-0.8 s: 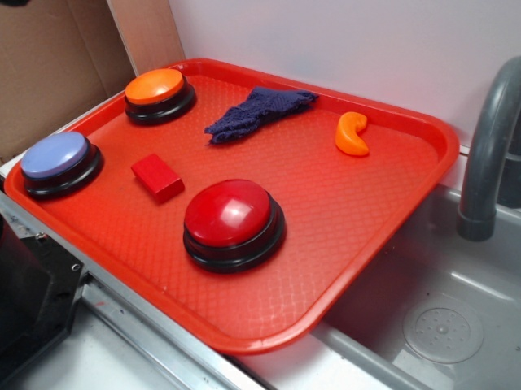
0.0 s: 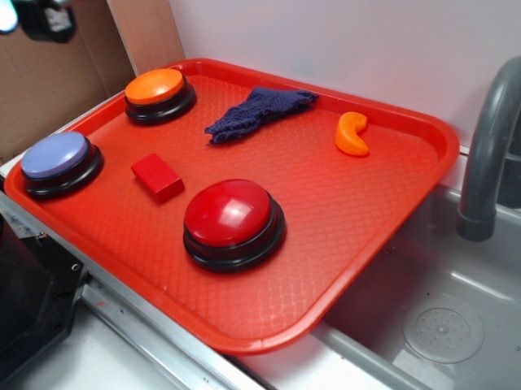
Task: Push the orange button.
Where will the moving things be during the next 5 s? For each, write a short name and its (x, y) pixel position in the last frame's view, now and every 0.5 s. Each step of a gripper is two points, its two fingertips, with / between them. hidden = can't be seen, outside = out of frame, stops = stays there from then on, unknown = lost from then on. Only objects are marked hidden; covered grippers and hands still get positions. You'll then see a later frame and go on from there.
robot's right gripper: (18, 35)/(65, 41) (62, 43)/(110, 49) (77, 59)/(121, 67) (81, 65)/(124, 72) (120, 65)/(166, 74) (134, 70)/(181, 73) (148, 76)/(194, 79) (142, 81)/(188, 81) (131, 59)/(176, 64) (127, 36)/(172, 40) (126, 27)/(170, 32)

